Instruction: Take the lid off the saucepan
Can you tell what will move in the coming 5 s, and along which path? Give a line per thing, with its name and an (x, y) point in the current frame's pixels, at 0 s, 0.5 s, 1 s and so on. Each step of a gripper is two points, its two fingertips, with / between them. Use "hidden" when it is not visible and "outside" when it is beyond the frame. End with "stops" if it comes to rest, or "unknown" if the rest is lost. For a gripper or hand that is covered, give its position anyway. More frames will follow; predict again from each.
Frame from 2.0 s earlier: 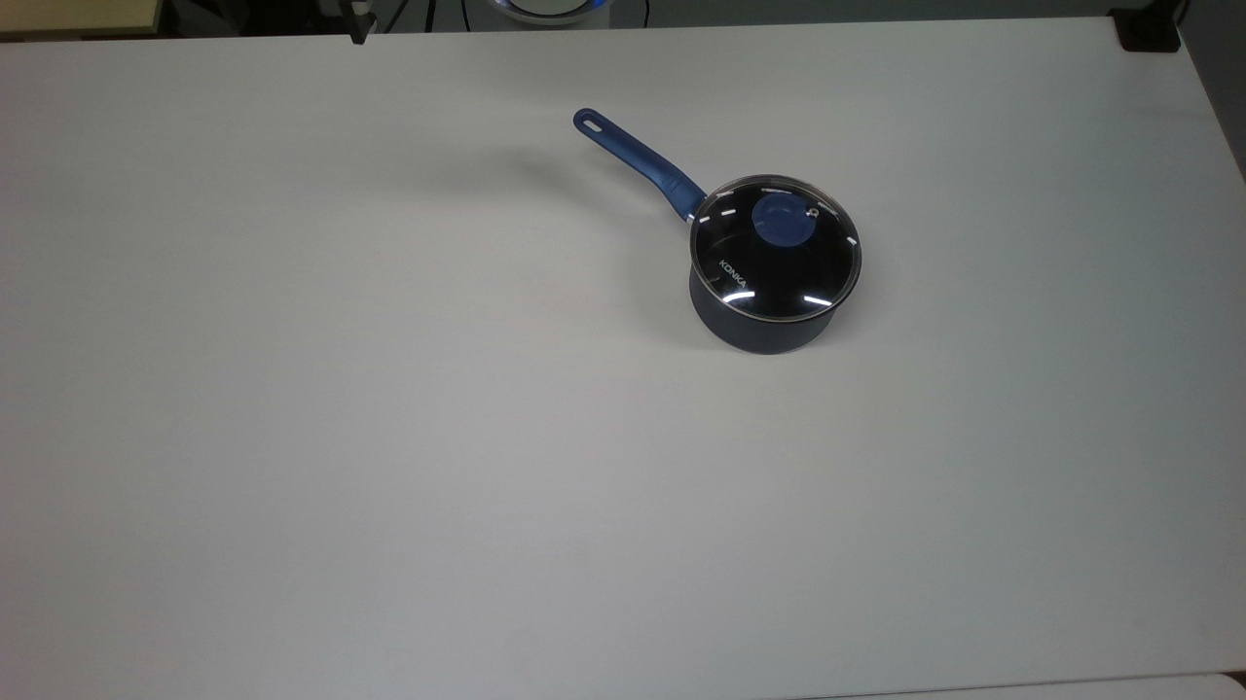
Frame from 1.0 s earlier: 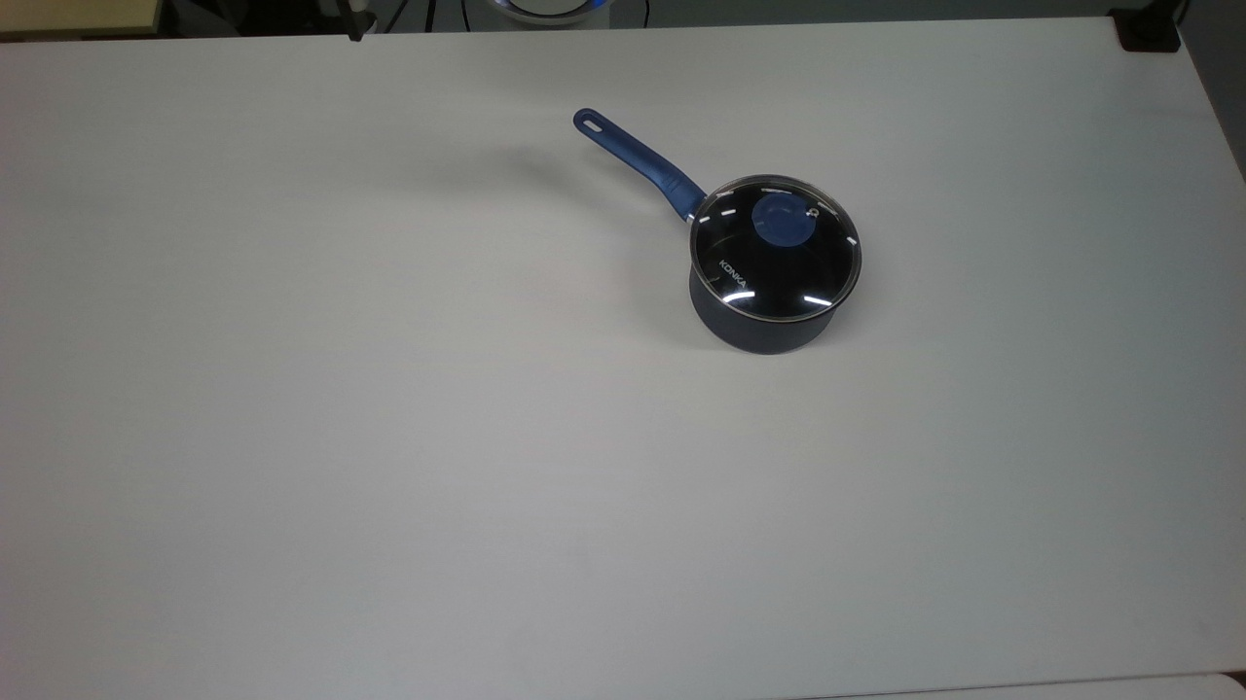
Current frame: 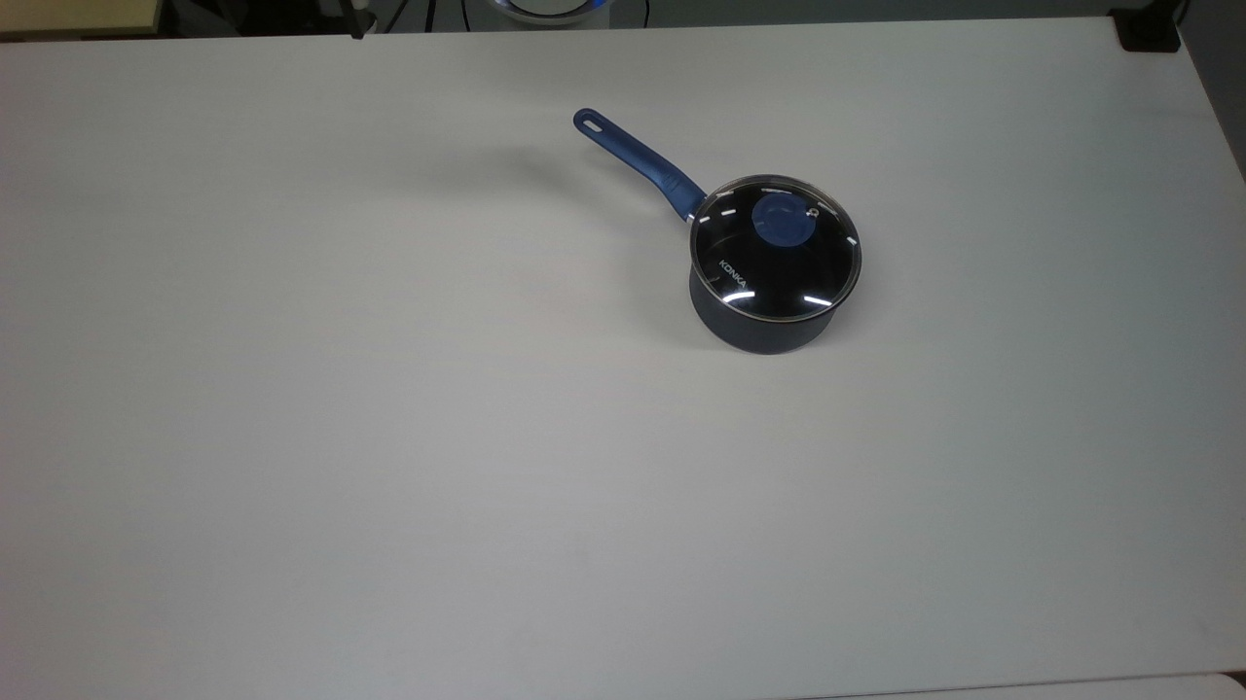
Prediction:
gripper: (248, 18)/(358, 31) (282, 27)/(390, 31) (283, 17)/(389, 21) (282, 15)/(389, 19) outside outside outside outside outside (431, 6)/outside (539, 73)/(650, 63)

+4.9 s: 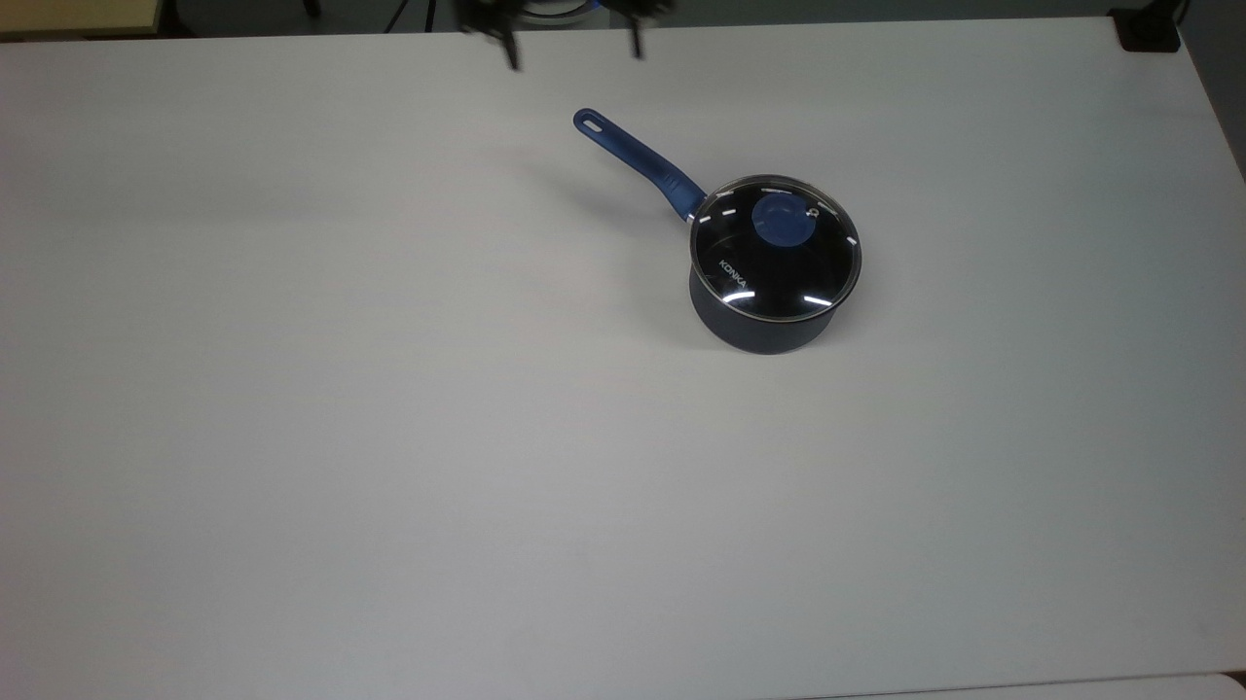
glass lid with blue knob: (775, 247) (775, 247) (775, 247) (775, 247) (775, 247) (774, 247) (773, 247) (773, 246) (773, 239) (762, 215) (641, 244)
gripper: (521, 63)/(632, 53) (682, 157)/(785, 146) (707, 212)/(798, 194) (742, 227)/(825, 202) (748, 233)/(827, 207) (743, 246)/(814, 221) (749, 247)/(803, 228) (753, 245)/(803, 227) (755, 234)/(806, 216) (740, 206)/(795, 189) (605, 235)/(664, 222)

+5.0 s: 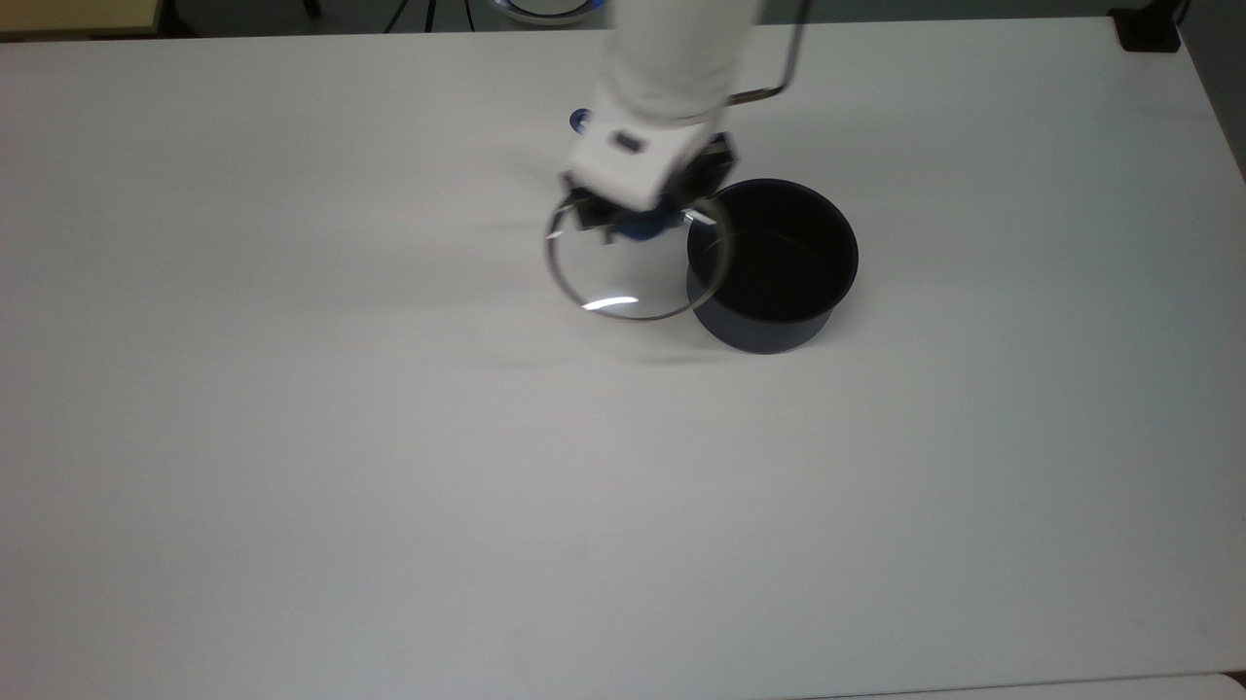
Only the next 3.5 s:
glass lid with blue knob: (639, 245) (533, 295) (527, 333) (518, 336) stops
gripper: (602, 236)/(661, 222) (499, 286)/(557, 277) (498, 325)/(553, 318) (488, 329)/(542, 322) (487, 330)/(546, 323) (476, 322)/(557, 315) (459, 213)/(558, 218) (384, 105)/(487, 117)

